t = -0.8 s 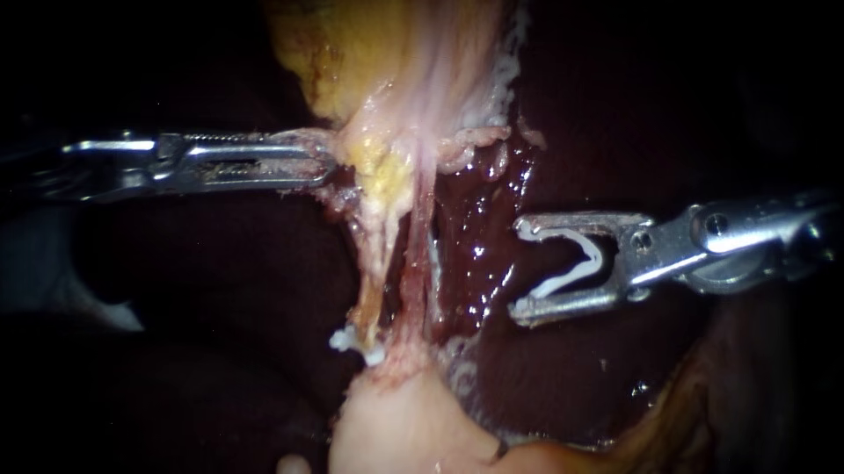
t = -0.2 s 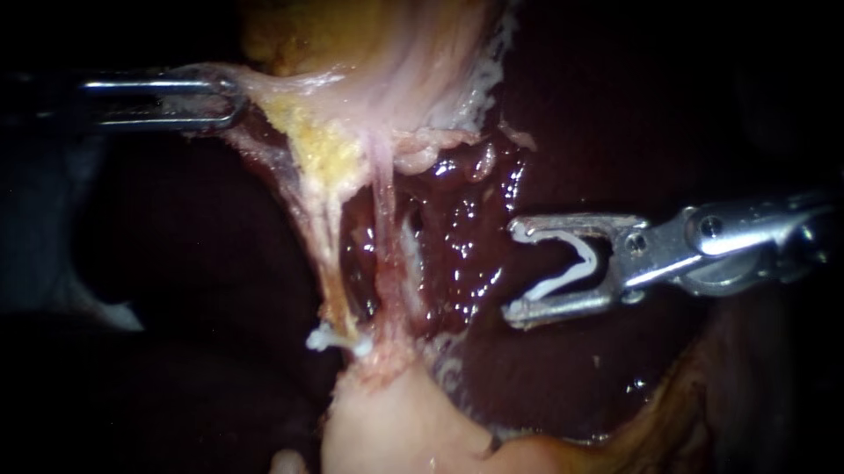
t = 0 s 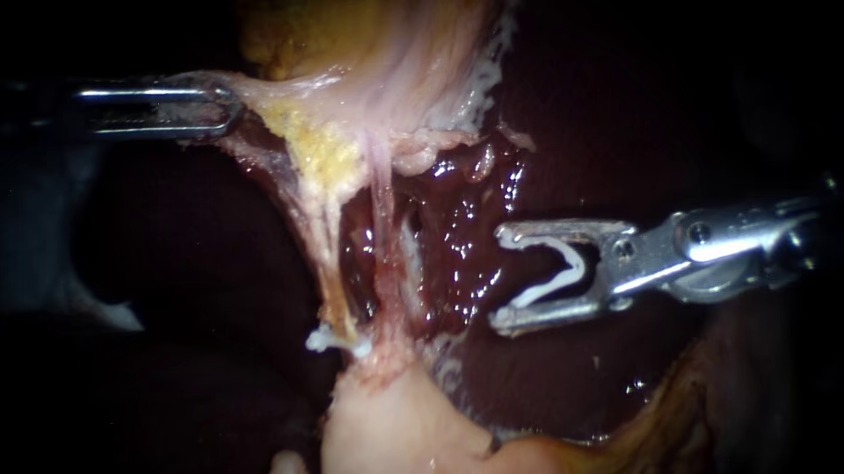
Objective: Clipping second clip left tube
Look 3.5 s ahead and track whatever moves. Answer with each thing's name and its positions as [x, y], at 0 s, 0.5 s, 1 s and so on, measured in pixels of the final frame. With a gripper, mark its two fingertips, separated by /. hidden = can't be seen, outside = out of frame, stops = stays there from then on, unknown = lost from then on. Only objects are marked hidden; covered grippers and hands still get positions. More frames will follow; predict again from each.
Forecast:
white plastic clip: [553, 269] [437, 327] [406, 307] [360, 317] [323, 341] [304, 383] [295, 392] [290, 373]
white plastic clip: [339, 341] [340, 344] [338, 343] [336, 342] [327, 349] [311, 380] [305, 392] [307, 377]
pale yellowish tissue tube: [328, 270] [330, 273] [329, 273] [327, 270] [320, 278] [310, 304] [306, 313] [309, 303]
left gripper: [241, 100]/[239, 116] [244, 109]/[241, 125] [245, 111]/[242, 127] [246, 113]/[244, 129] stops
right gripper: [498, 234]/[492, 321] [388, 294]/[377, 377] [360, 278]/[352, 352] [314, 292]/[309, 366] [279, 314]/[272, 388] [258, 355]/[250, 429] [247, 378]/[241, 421] [247, 373]/[245, 387]

